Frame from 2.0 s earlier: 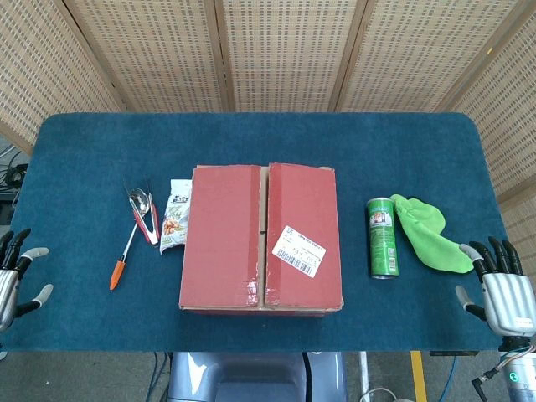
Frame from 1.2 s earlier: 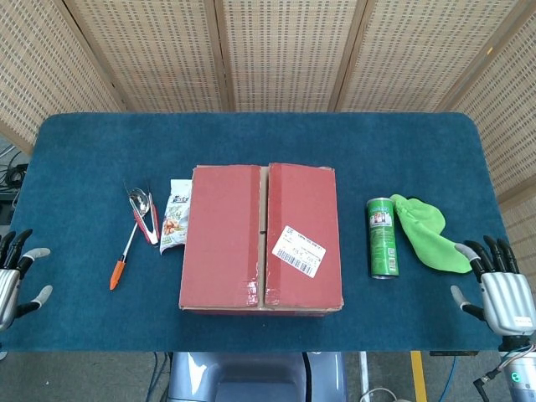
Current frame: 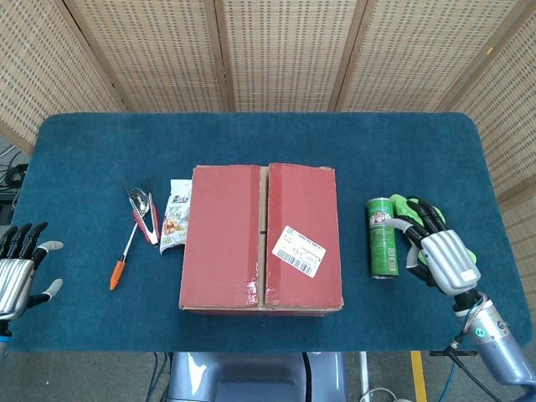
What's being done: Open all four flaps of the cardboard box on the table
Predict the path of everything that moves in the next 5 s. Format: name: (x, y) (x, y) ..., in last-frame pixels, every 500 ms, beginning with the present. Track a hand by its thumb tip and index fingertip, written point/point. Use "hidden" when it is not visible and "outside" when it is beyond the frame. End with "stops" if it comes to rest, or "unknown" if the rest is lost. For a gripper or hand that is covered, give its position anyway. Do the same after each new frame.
left robot hand: (60, 281)/(62, 245) (66, 280)/(69, 244) (66, 281)/(68, 245) (65, 282)/(67, 246) (66, 282)/(68, 247) (67, 283)/(69, 248) (69, 283)/(71, 248) (72, 282)/(74, 248) (75, 282)/(78, 248) stops
right robot hand: (413, 250)/(385, 221) (351, 241)/(318, 226) (313, 239)/(278, 228) (292, 242)/(261, 235) (289, 247)/(261, 241) (288, 247)/(262, 242) (291, 245)/(267, 242) (295, 242)/(273, 240) (303, 235)/(283, 234) (318, 226)/(299, 224) (340, 215)/(321, 212)

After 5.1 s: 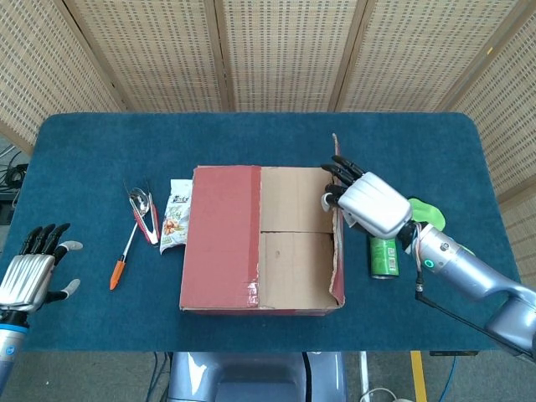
red cardboard box: (262, 238) (273, 237) (280, 236) (291, 240) (280, 240) stops
left robot hand: (78, 281)/(81, 246) (80, 279)/(83, 245) (80, 279)/(84, 245) (81, 279)/(85, 244) (91, 269)/(101, 229) (135, 266)/(143, 223) (186, 252)/(202, 230) (238, 247)/(250, 239) (262, 246)/(271, 240) (268, 250)/(271, 245) (268, 247)/(266, 243)
right robot hand: (344, 213)/(326, 209) (365, 199)/(346, 194) (381, 189)/(362, 184) (400, 195)/(382, 190) (400, 205)/(376, 192) (410, 218)/(385, 197) (422, 227)/(398, 206) (429, 228)/(405, 206) (431, 227)/(408, 205) (436, 226)/(413, 205) (438, 226)/(415, 204)

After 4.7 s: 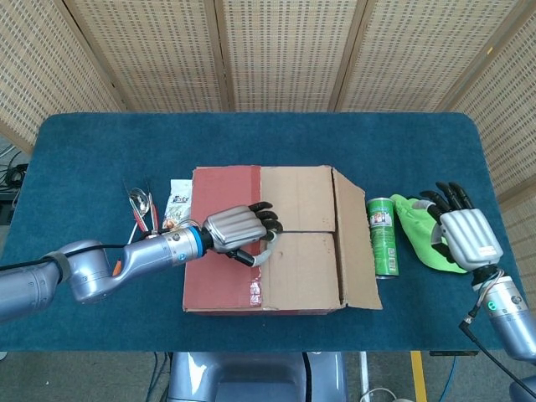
red cardboard box: (279, 240) (279, 240) (278, 239) (278, 239) (270, 238) (245, 240) (257, 240) stops
left robot hand: (270, 251)/(271, 247) (266, 245)/(263, 240) (253, 234)/(247, 225) (226, 227)/(218, 215) (183, 222)/(175, 209) (131, 216)/(126, 208) (121, 223)/(131, 202) (137, 228)/(144, 197) (160, 226)/(162, 186) (187, 230)/(198, 178) (200, 239)/(216, 184)
right robot hand: (436, 227)/(414, 206) (438, 225)/(416, 203) (437, 222)/(415, 201) (432, 219)/(409, 198) (429, 219)/(405, 199) (430, 220)/(406, 200) (429, 225)/(405, 203) (436, 227)/(416, 193) (442, 234)/(425, 199) (443, 234)/(425, 200) (449, 234)/(431, 200)

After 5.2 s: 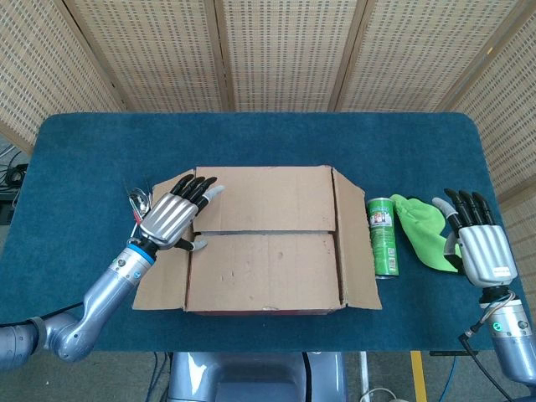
red cardboard box: (259, 240) (259, 240) (259, 240) (259, 240) (259, 240) (259, 240) (259, 240) (259, 231) (260, 222) (259, 236) (259, 232)
left robot hand: (205, 243)/(224, 187) (209, 236)/(224, 180) (211, 233)/(224, 177) (212, 232)/(225, 177) (211, 227)/(223, 169) (206, 209)/(214, 146) (204, 180)/(214, 114) (208, 155)/(218, 91) (208, 141)/(219, 79) (205, 149)/(216, 87) (220, 181)/(217, 136)
right robot hand: (451, 234)/(434, 200) (456, 235)/(439, 201) (460, 236)/(443, 201) (461, 237)/(444, 202) (461, 237)/(444, 202) (463, 238)/(445, 202) (465, 239)/(447, 203) (468, 239)/(451, 204) (473, 241)/(457, 205) (472, 240)/(455, 204) (467, 241)/(451, 206)

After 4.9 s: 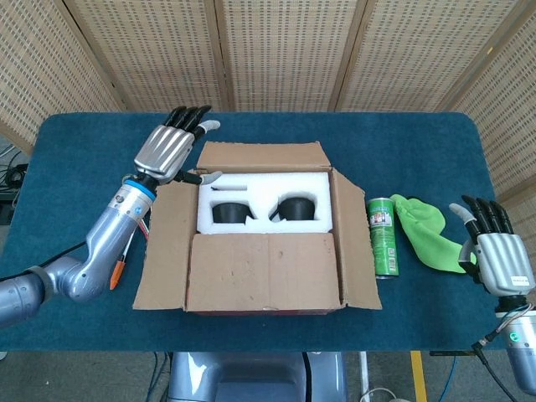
red cardboard box: (259, 232) (259, 233) (259, 234) (259, 234) (259, 234) (259, 234) (259, 234) (259, 234) (259, 234) (259, 234) (259, 246)
left robot hand: (221, 173)/(219, 125) (217, 212)/(213, 182) (217, 240)/(213, 215) (223, 252)/(218, 228) (228, 259)/(222, 235) (223, 257)/(223, 235) (211, 260)/(226, 244) (194, 274)/(224, 273) (171, 299)/(209, 312) (170, 315)/(204, 337) (157, 339)/(200, 358)

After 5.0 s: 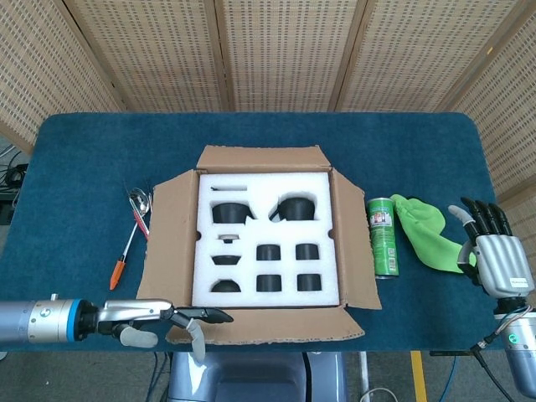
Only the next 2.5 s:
red cardboard box: (259, 247) (259, 253) (259, 257) stops
left robot hand: (157, 341)/(199, 359) (159, 347)/(200, 364) (169, 326)/(194, 306) (152, 285)/(168, 250) (119, 257)/(119, 213) (94, 255)/(82, 211)

